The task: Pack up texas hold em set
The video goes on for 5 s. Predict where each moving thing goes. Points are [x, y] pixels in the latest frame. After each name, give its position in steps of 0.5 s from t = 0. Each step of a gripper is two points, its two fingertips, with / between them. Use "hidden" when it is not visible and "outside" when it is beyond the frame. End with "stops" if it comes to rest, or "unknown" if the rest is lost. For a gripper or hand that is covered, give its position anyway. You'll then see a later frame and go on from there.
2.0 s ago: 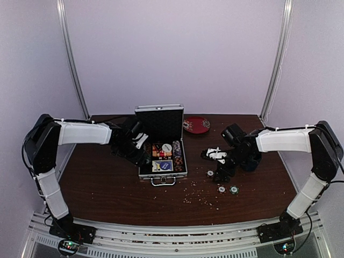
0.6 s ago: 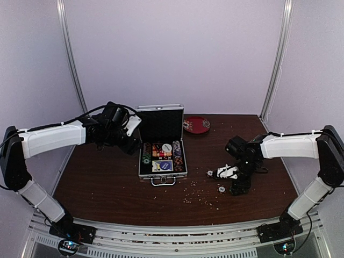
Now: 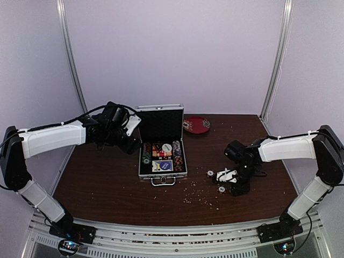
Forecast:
green poker chip: hidden [214, 188] hidden hidden [164, 200] [164, 200] hidden hidden hidden hidden hidden
robot's left gripper: [130, 137]/[141, 146] [129, 137]/[140, 146] [127, 135]/[138, 144] [126, 134]/[137, 143] [127, 134]/[138, 144] [150, 168]/[157, 180] [154, 189]/[160, 202] [163, 192]/[169, 203] [164, 194]/[168, 204] [164, 196]/[167, 204] [160, 194]/[164, 204]
robot's right gripper: [234, 195]/[235, 186] [217, 193]/[217, 185] [173, 198]/[171, 190] [165, 202]/[164, 195] [177, 205]/[175, 194] [211, 174]/[213, 164] [210, 168]/[214, 159] [210, 168]/[214, 158] [210, 169]/[213, 160] stops

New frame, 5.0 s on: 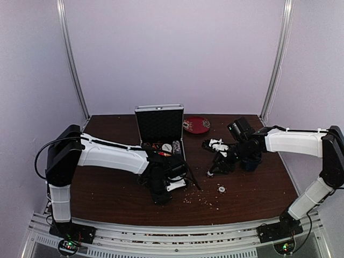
robot's left gripper: [160, 194]/[164, 204] [159, 194]/[162, 204] [159, 195]/[162, 203] [157, 159]/[162, 167] [140, 161]/[146, 167] [142, 160]/[147, 167] [143, 158]/[150, 167] [141, 156]/[150, 167] [148, 124]/[161, 135] [146, 126]/[159, 138] [146, 123]/[159, 135]
robot's right gripper: [210, 172]/[213, 162] [210, 172]/[213, 163] [210, 174]/[213, 164] [210, 174]/[213, 164] [210, 174]/[213, 164] [210, 174]/[213, 164] [211, 174]/[213, 165] [210, 175]/[213, 166] [208, 165]/[211, 155] [209, 171]/[212, 163] [208, 177]/[211, 169]

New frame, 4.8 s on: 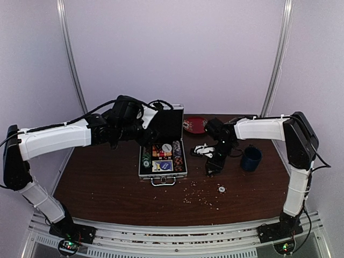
dark poker chip: [210, 174] [210, 174] [210, 174] [210, 174] [210, 174] [219, 178] [220, 184] [222, 188] hidden hidden hidden
robot's right gripper: [208, 175]/[211, 166] [208, 178]/[211, 170] [208, 175]/[212, 167] [208, 177]/[211, 169] [208, 176]/[211, 170] [216, 180]/[218, 173] [219, 189]/[220, 182] [221, 192]/[222, 185] [221, 194]/[222, 186] stops

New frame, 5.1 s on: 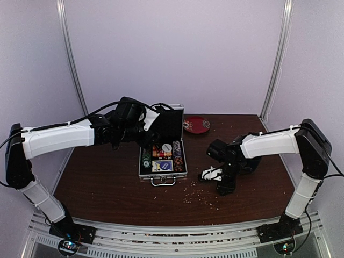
robot's left gripper: [147, 126]/[159, 138] [147, 126]/[159, 138] [147, 126]/[159, 138] [146, 125]/[158, 137] [143, 122]/[156, 133] [142, 121]/[155, 132] [142, 121]/[155, 132] [142, 121]/[155, 132] [141, 120]/[155, 132] [141, 119]/[155, 131] [136, 113]/[150, 124]
robot's right gripper: [222, 196]/[223, 187] [222, 197]/[223, 188] [221, 194]/[222, 187] [207, 181]/[208, 174] [191, 173]/[193, 166] [183, 169]/[186, 162] [180, 167]/[183, 160] [177, 164]/[180, 156] [177, 165]/[181, 156] [179, 165]/[182, 156] [194, 159]/[198, 150]

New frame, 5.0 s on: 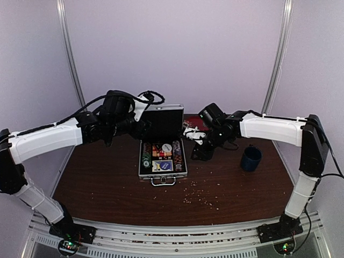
silver poker case: [161, 144] [161, 144] [161, 144] [161, 144] [162, 155] [162, 158] [162, 159] [162, 159] [169, 163] [176, 171] [176, 171]
robot's left gripper: [137, 114]/[151, 125] [118, 92]/[134, 97] [128, 80]/[143, 82] [137, 97]/[150, 100] [140, 113]/[151, 115] [126, 143]/[138, 146] [133, 150]/[145, 150] [141, 151]/[150, 151] [155, 148]/[163, 151] [164, 151]/[173, 156] [145, 154]/[154, 161]
robot's right gripper: [192, 158]/[196, 150] [210, 160]/[214, 153] [208, 159]/[212, 151] [208, 161]/[212, 153] [208, 163]/[212, 155] [204, 155]/[208, 148] [185, 155]/[189, 151] [184, 165]/[186, 162] [185, 193]/[186, 189] [187, 203]/[185, 196] [200, 182]/[199, 175]

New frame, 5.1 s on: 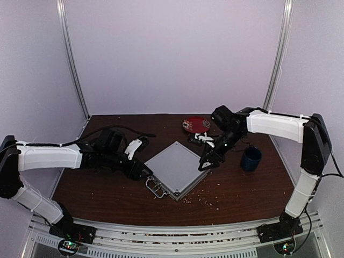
robot's left gripper: [144, 166]/[153, 174] [151, 182]/[159, 189] [154, 184]/[162, 191] [156, 187]/[163, 194] [157, 184]/[164, 190] [157, 180]/[164, 186] [154, 184]/[162, 191] [157, 188]/[164, 195] [157, 188]/[163, 194] [158, 187]/[163, 194] [159, 185]/[165, 192]
robot's right gripper: [200, 170]/[201, 163] [196, 153]/[200, 148] [196, 155]/[199, 150] [191, 160]/[194, 154] [190, 164]/[192, 158] [190, 166]/[192, 160] [184, 176]/[185, 170] [180, 176]/[182, 170] stops

